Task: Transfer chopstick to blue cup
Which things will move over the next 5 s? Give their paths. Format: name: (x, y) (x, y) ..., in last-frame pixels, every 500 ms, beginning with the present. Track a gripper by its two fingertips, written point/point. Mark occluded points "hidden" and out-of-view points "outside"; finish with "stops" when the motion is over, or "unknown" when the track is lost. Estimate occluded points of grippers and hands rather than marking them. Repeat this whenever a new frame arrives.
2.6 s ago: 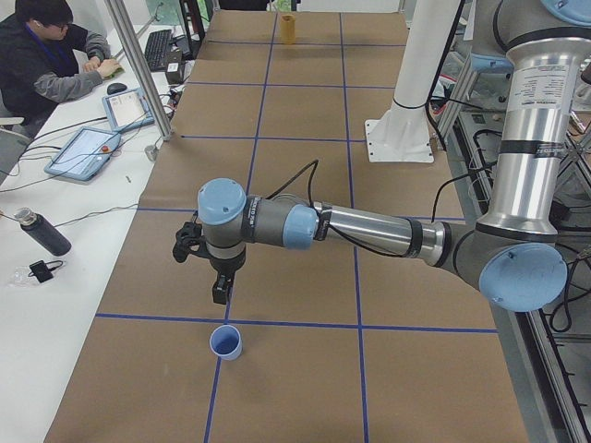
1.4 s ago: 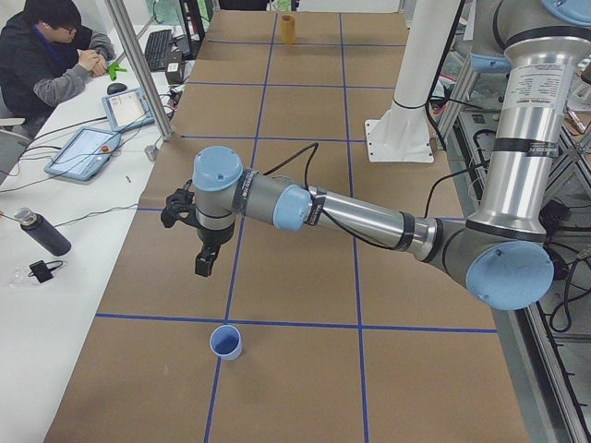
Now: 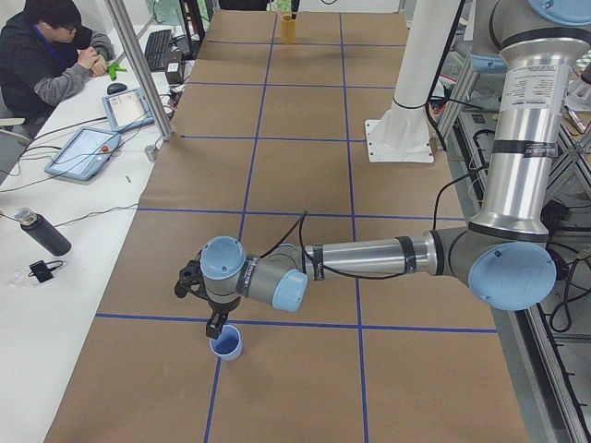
blue cup: (226, 342) (226, 342) (226, 342) (225, 336) (223, 311) (230, 273) (255, 213) (280, 152) (296, 128) stops
robot's left gripper: (218, 332)/(232, 301) (222, 341)/(236, 311) (224, 346)/(238, 320) (234, 340)/(237, 335) (236, 319)/(237, 317) (224, 262)/(225, 260) (241, 181)/(241, 179) (275, 137)/(275, 136) (297, 123)/(297, 122) (301, 124)/(301, 123) (297, 118)/(297, 109)

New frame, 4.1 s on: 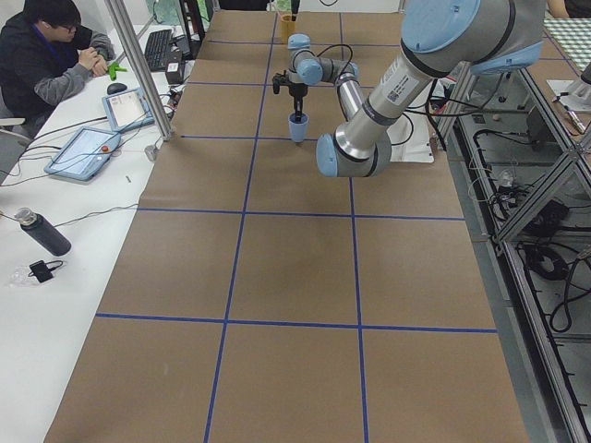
robot's left gripper: (299, 123)/(299, 122) (301, 124)/(301, 123) (293, 114)/(294, 104) (260, 127)/(264, 110) (199, 188)/(214, 168) (169, 278)/(192, 251) (175, 298)/(198, 269) stops
robot's right gripper: (293, 27)/(293, 20) (291, 27)/(292, 21) (290, 27)/(291, 21) (290, 27)/(291, 21) (290, 24)/(290, 17) (290, 20)/(288, 12) (281, 19)/(279, 11) (274, 22)/(273, 13) (274, 21)/(273, 17) (276, 12)/(276, 11) outside

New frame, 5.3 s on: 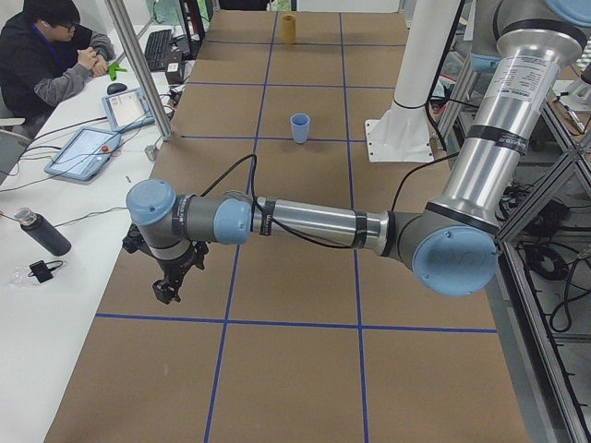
pink chopstick: (282, 15) hidden hidden hidden (284, 75) (291, 90) (296, 104) (295, 108) (294, 112) stops
robot's left gripper: (177, 299)/(200, 270) (179, 301)/(201, 271) (197, 302)/(210, 270) (211, 306)/(220, 273) (213, 307)/(222, 274) (213, 307)/(221, 274) (213, 307)/(221, 274) (213, 307)/(221, 274) (213, 308)/(221, 275) (215, 309)/(222, 276) (224, 316)/(228, 283)
robot's right gripper: outside outside outside (257, 22)/(258, 21) (267, 50)/(268, 50) (281, 74)/(283, 73) (286, 87)/(287, 86) (288, 95)/(290, 94) (283, 92)/(292, 86) (266, 65)/(275, 55) (253, 22)/(256, 13)

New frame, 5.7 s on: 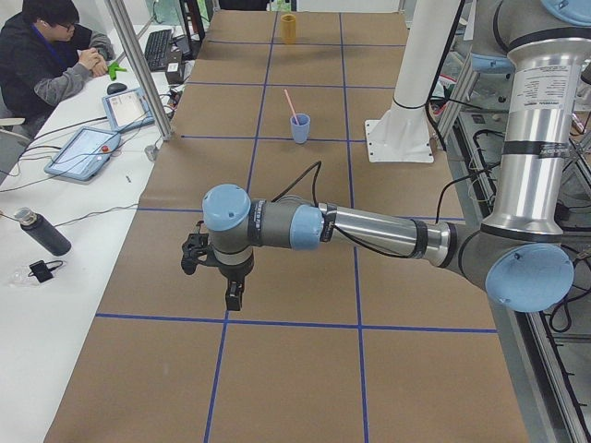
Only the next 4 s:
robot's left gripper: (235, 307)/(241, 274) (245, 311)/(251, 277) stops
robot's right gripper: (283, 7)/outside (302, 14)/(300, 6) stops

